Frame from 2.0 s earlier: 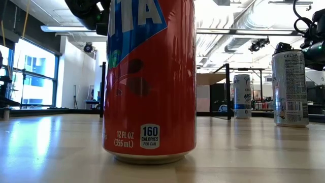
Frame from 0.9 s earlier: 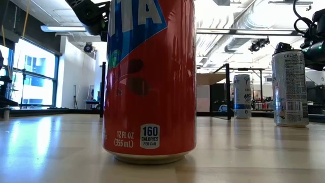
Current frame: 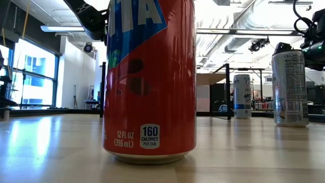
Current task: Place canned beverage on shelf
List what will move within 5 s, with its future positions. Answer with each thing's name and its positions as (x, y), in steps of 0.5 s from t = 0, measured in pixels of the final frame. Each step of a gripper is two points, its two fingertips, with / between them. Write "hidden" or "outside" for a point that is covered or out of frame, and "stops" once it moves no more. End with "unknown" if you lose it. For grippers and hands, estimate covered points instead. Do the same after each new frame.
robot's left gripper: (148, 62)/(159, 60) (147, 65)/(158, 63) (147, 64)/(158, 62) (147, 64)/(158, 62) (146, 65)/(157, 63) (149, 67)/(160, 65) (149, 64)/(160, 63) (145, 63)/(160, 62) (144, 61)/(161, 59) (140, 53)/(160, 51) (142, 53)/(162, 50)

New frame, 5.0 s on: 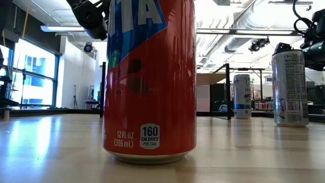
robot's left gripper: (142, 53)/(162, 50) (145, 54)/(159, 52) (147, 56)/(158, 55) (148, 60)/(158, 59) (148, 61)/(157, 60) (147, 63)/(157, 62) (147, 63)/(156, 62) (147, 62)/(156, 61) (142, 51)/(153, 51) (133, 25)/(146, 24) (126, 14)/(142, 6)

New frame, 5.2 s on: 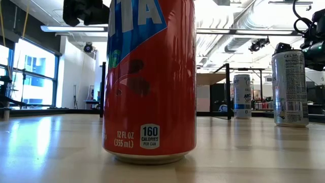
robot's left gripper: (125, 20)/(145, 9) (120, 20)/(147, 3) (143, 48)/(168, 33) (159, 66)/(182, 54) (162, 73)/(184, 61) (155, 76)/(177, 65) (147, 61)/(168, 45) (136, 60)/(161, 43) (145, 56)/(173, 37) (145, 65)/(177, 53) (151, 73)/(182, 62)

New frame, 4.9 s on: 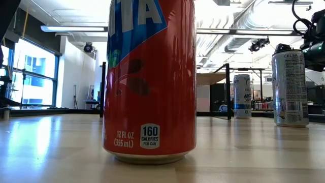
robot's left gripper: (150, 74)/(181, 62) (150, 79)/(181, 69) (152, 79)/(175, 73) (155, 77)/(172, 72) (159, 75)/(170, 71) (160, 72)/(165, 68) (165, 69)/(169, 62) (166, 72)/(169, 64) (165, 74)/(169, 68) (164, 77)/(169, 70) (155, 79)/(166, 71)

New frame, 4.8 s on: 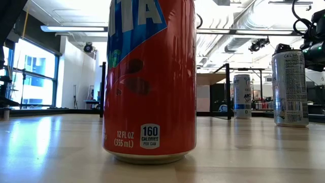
robot's left gripper: (158, 80)/(168, 69) (152, 68)/(167, 63) (148, 45)/(174, 42) (145, 49)/(176, 41) (148, 62)/(178, 52) (155, 70)/(183, 62) (159, 80)/(185, 73) (163, 78)/(180, 75) (163, 74)/(179, 73) (168, 56)/(184, 54) (168, 34)/(182, 30)

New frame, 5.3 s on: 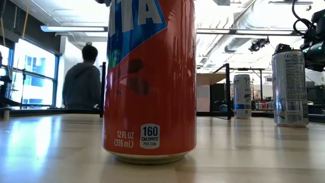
robot's left gripper: (171, 38)/(183, 32) (173, 34)/(185, 29) (172, 44)/(182, 39) (171, 47)/(181, 42) (169, 49)/(181, 44) (168, 48)/(184, 42) (162, 46)/(180, 39) (149, 52)/(169, 44) (135, 34)/(155, 27) (115, 9)/outside (119, 7)/outside

